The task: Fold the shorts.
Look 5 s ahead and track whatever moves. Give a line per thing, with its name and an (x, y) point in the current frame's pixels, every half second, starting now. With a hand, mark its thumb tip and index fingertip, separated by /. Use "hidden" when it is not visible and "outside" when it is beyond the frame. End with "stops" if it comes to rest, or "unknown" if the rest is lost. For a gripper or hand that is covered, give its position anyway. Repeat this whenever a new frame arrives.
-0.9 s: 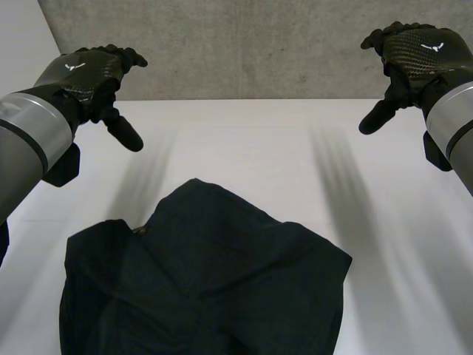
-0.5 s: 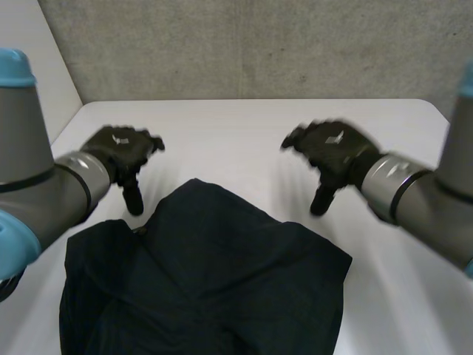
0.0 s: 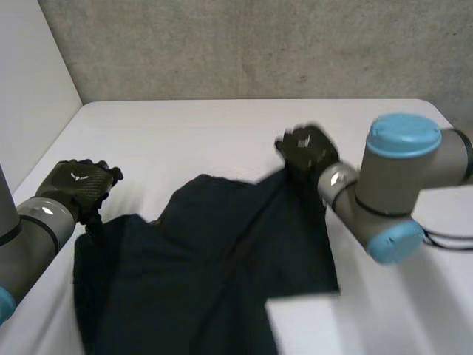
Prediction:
dark shorts: (202, 270) (249, 239) (249, 239) (189, 219) (113, 194) (147, 210) (207, 237) (207, 237) (205, 237) (206, 231) (200, 210)
left robot hand: (99, 243)/(120, 176) (126, 246)/(149, 174) (130, 254)/(161, 199) (105, 185)/(127, 145) (72, 97)/(82, 71) (117, 164)/(132, 120) (183, 270)/(207, 199) (135, 346)/(160, 273) (116, 345)/(134, 280) (122, 298)/(137, 266) (112, 208)/(125, 183)
right robot hand: (297, 176)/(280, 152) (313, 132)/(298, 81) (319, 225)/(298, 165) (323, 244)/(300, 182) (325, 244)/(302, 182) (327, 250)/(297, 188) (328, 257)/(290, 196) (316, 263)/(290, 226) (310, 241)/(287, 212) (308, 240)/(285, 208) (306, 248)/(281, 200)

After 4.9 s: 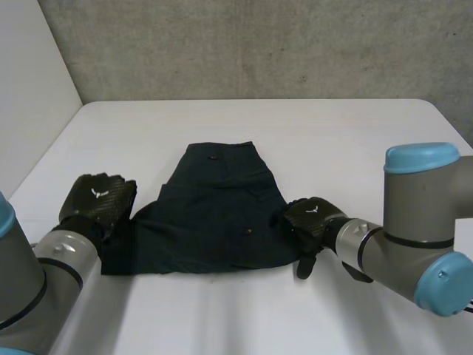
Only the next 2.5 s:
dark shorts: (208, 221) (170, 163) (204, 194) (231, 219) (229, 225) (228, 229)
left robot hand: (121, 229)/(133, 204) (76, 122)/(92, 100) (106, 122)/(117, 101) (137, 119)/(142, 85) (152, 178)/(162, 113) (155, 289)/(172, 219)
right robot hand: (302, 275)/(275, 223) (319, 139)/(304, 112) (319, 130)/(304, 106) (313, 124)/(298, 90) (320, 192)/(295, 134) (333, 257)/(310, 212)

